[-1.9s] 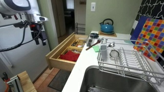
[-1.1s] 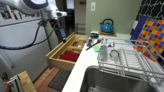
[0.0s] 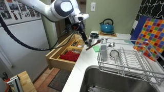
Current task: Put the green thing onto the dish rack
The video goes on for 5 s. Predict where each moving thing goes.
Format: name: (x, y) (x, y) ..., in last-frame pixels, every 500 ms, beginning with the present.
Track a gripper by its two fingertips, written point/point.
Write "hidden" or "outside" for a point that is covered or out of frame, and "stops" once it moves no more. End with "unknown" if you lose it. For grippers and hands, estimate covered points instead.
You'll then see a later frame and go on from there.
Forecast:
green flat scraper: (97, 49) (97, 49) (97, 49) (97, 49) (97, 49) (96, 49) (96, 48) (96, 47) (96, 46) (95, 42) (97, 38)
gripper: (87, 44)/(84, 41) (92, 49)/(90, 44) (94, 50)/(92, 45) (97, 51)/(94, 46) (98, 52)/(95, 47) (99, 51)/(96, 48) (98, 50)/(97, 48) (98, 48)/(97, 47) (97, 46)/(96, 45) (96, 42)/(95, 41) (98, 36)/(97, 36)

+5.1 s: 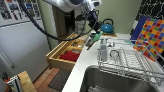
green flat scraper: (97, 37) (99, 35) (101, 33) (102, 32) (102, 34) (102, 35) (104, 37) (104, 38) (104, 38) (104, 39) (104, 40)
gripper: (99, 34)/(98, 34) (102, 30)/(101, 31) (104, 27)/(103, 28) (106, 25)/(105, 25) (106, 29)/(105, 29) (104, 28)/(104, 29) (105, 31)/(104, 32) (107, 32)/(106, 32) (107, 32)/(106, 32) (106, 32)/(105, 33) (105, 34)/(104, 35)

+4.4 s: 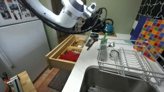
green flat scraper: (104, 39) (104, 40) (103, 41) (103, 42) (103, 42) (103, 42) (102, 42) stops
gripper: (106, 32)/(106, 33) (105, 34)/(104, 34) (104, 36)/(104, 36) (103, 37)/(102, 37) (103, 37)/(102, 37) (102, 38)/(102, 38) (103, 38)/(102, 38) (102, 41)/(95, 43) (103, 39)/(93, 41) (104, 32)/(94, 35) (105, 26)/(95, 29)

